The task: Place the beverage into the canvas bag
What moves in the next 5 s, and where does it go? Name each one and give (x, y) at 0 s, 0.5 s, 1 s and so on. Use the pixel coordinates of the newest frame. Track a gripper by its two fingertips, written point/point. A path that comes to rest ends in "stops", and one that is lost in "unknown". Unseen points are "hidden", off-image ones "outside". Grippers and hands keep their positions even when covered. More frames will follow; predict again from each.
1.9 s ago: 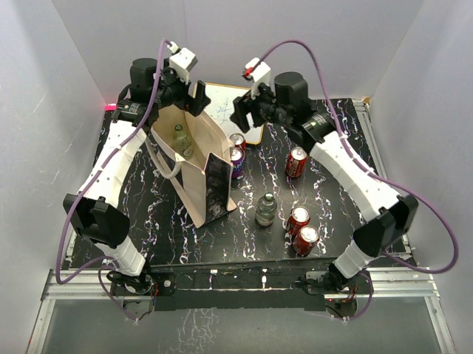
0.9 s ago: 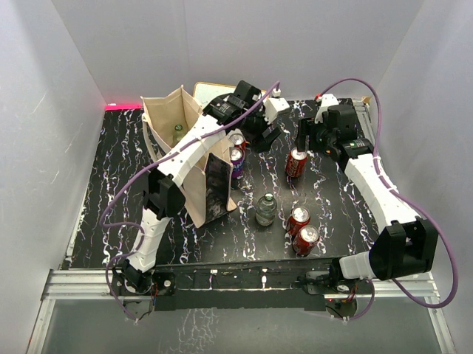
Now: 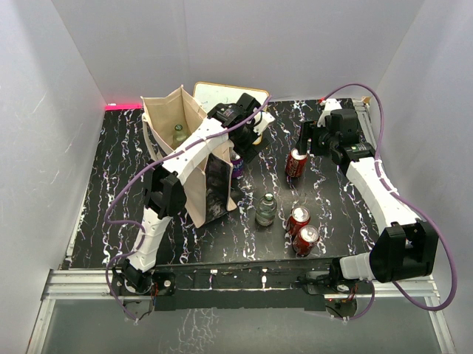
purple soda can: (236, 163) (236, 163) (236, 163) (236, 163) (238, 163) (242, 163) (253, 136) (249, 116) (193, 101) (190, 130) (191, 146)
robot's left gripper: (234, 147)/(250, 163) (226, 144)/(243, 161) (224, 145)/(241, 161) (225, 155)/(240, 169) (228, 155)/(240, 166) (235, 156)/(245, 168) (244, 125)/(252, 141) (238, 102)/(248, 119) (184, 83)/(201, 102) (177, 116)/(192, 131) (182, 130)/(195, 143)
robot's right gripper: (297, 145)/(317, 144) (297, 144)/(316, 143) (298, 143)/(317, 142) (298, 144)/(317, 143) (298, 144)/(316, 143) (297, 144)/(316, 143) (296, 143)/(314, 142) (293, 137)/(311, 137) (286, 134)/(304, 132) (268, 129)/(286, 124) (265, 130)/(283, 125)

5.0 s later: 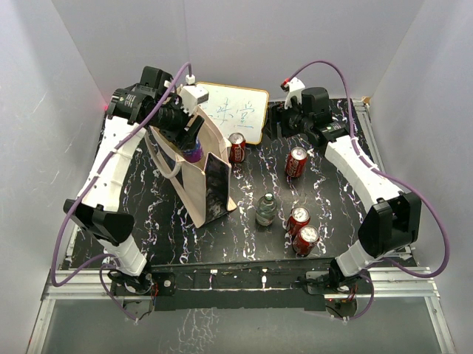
purple soda can: (191, 148) (187, 160) (183, 167) (184, 165) (185, 162) (184, 159) (185, 154) (186, 154) hidden hidden (194, 156)
robot's left gripper: (182, 135)/(195, 148) (176, 154)/(188, 167) (167, 162)/(180, 176) (173, 151)/(187, 161) (169, 153)/(182, 163) (166, 155)/(180, 166) (166, 150)/(179, 161) (164, 147)/(177, 158) (156, 143)/(170, 154) (166, 147)/(179, 157) (184, 152)/(193, 164)
robot's right gripper: (261, 129)/(278, 123) (220, 127)/(234, 114) (208, 140)/(219, 128) (208, 140)/(215, 131) (212, 139)/(219, 131) (222, 143)/(227, 137) stops

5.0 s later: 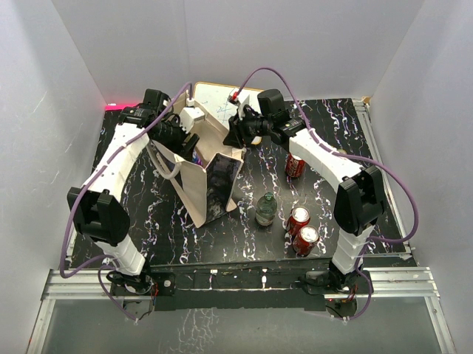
purple soda can: (193, 156) (204, 162) hidden hidden hidden hidden hidden (184, 171) (184, 170) stops
robot's left gripper: (182, 149)/(192, 161) (190, 160)/(199, 172) (183, 158)/(194, 170) (189, 171)/(198, 183) (187, 177)/(196, 189) (187, 160)/(201, 177) (178, 144)/(194, 161) (171, 163)/(184, 184) (171, 171)/(184, 192) (162, 161)/(179, 176) (169, 144)/(181, 155)
robot's right gripper: (224, 142)/(228, 136) (225, 142)/(229, 137) (226, 142)/(230, 137) (226, 141)/(230, 136) (226, 141)/(230, 136) (226, 142)/(230, 136) (224, 144)/(228, 138) (226, 156)/(229, 149) (229, 165)/(231, 158) (230, 169)/(232, 162) (229, 159)/(231, 153)

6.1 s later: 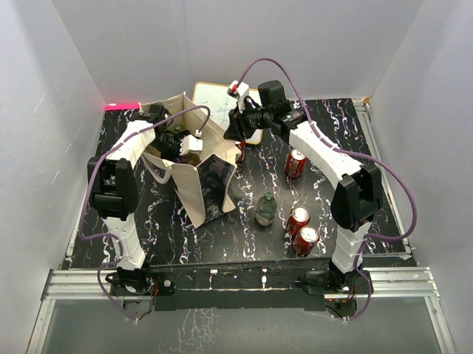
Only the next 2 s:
robot's left gripper: (181, 155)/(180, 175) (184, 157)/(180, 177) (184, 163)/(180, 179) (182, 160)/(179, 175) (178, 141)/(178, 142)

